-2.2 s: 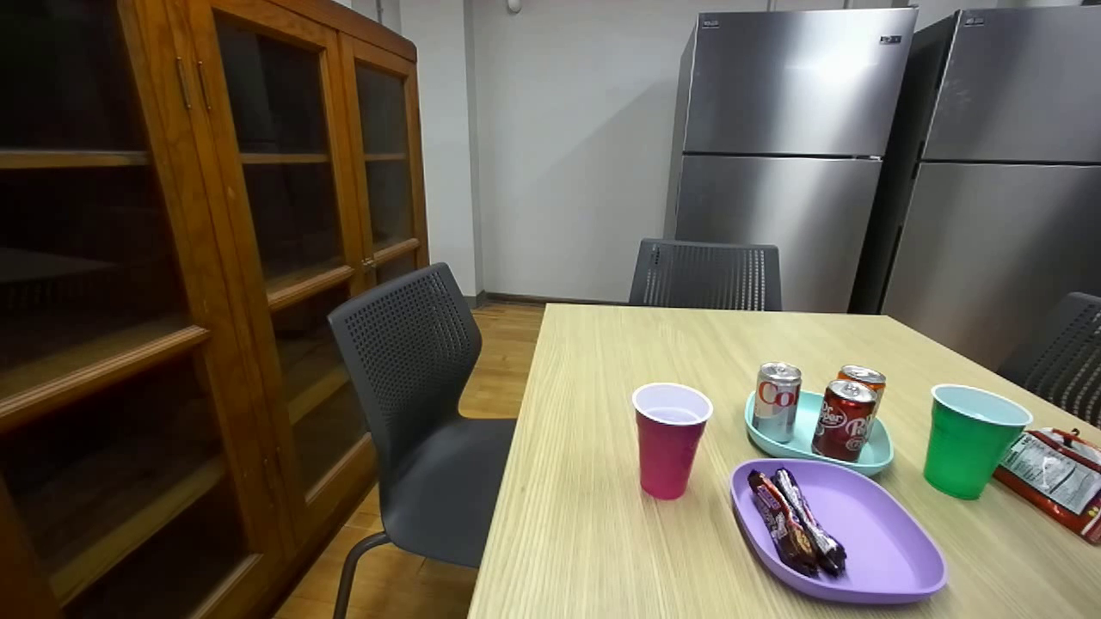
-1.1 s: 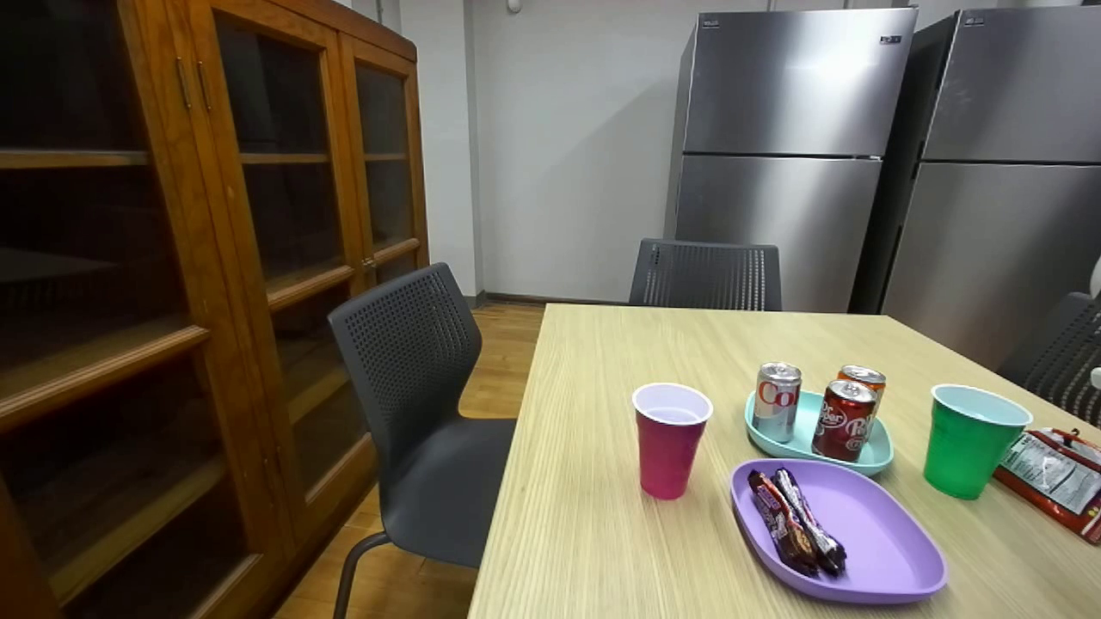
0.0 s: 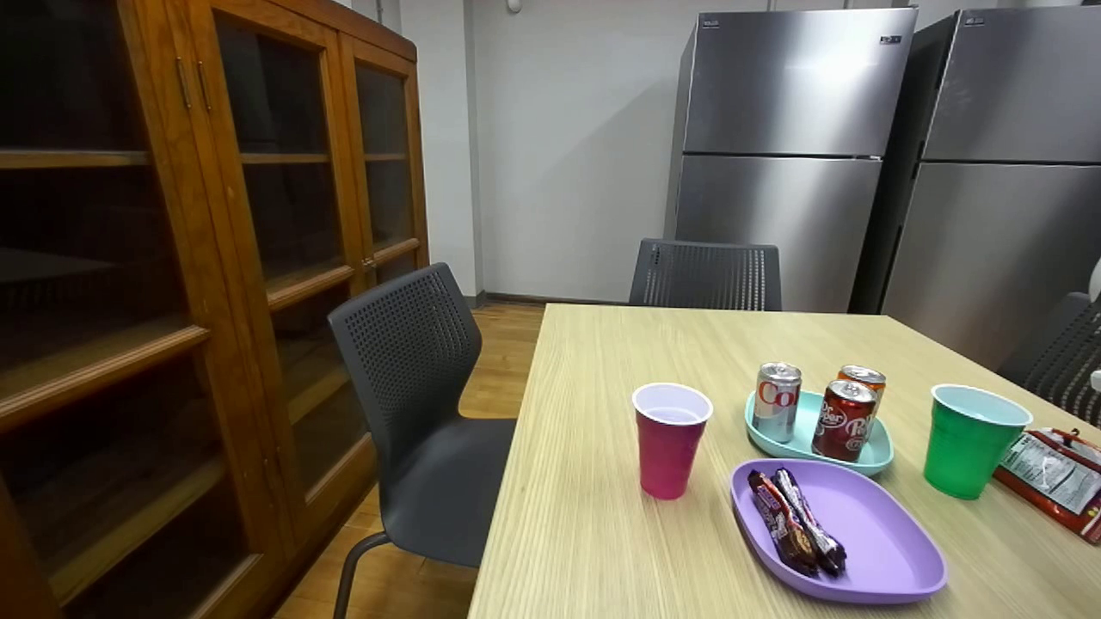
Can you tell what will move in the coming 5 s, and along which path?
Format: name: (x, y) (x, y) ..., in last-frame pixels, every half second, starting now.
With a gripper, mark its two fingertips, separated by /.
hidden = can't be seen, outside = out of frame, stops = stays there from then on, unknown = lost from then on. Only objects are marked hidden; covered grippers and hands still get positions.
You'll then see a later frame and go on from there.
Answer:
green and white snack bar: hidden hidden hidden hidden hidden (1089, 432) (1059, 448) (1021, 467) (979, 482) (938, 497) (900, 506)
gripper: outside outside outside outside outside outside/(1078, 424) (1074, 444)/(1027, 435) (1030, 458)/(989, 454) (991, 480)/(955, 478) (942, 493)/(909, 493) (896, 494)/(867, 495)

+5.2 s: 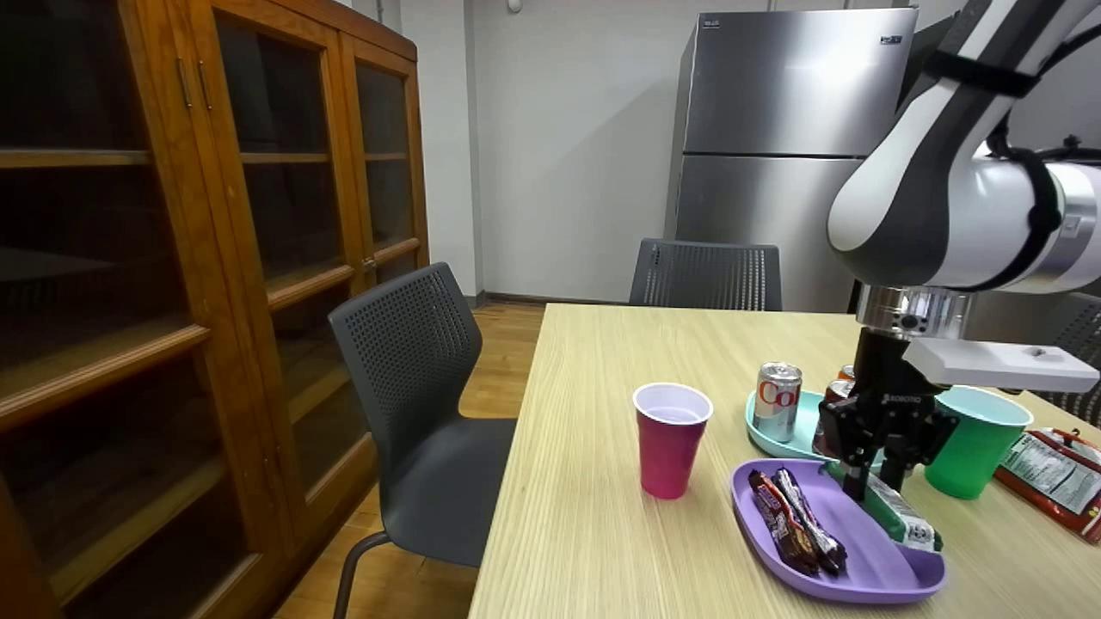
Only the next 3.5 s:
green and white snack bar: (886, 507) (862, 536) stops
gripper: (884, 497)/(856, 498) (895, 495)/(844, 497) (932, 467)/(859, 465) (975, 439)/(896, 433) (1014, 408)/(929, 397) (1041, 381)/(952, 367) stops

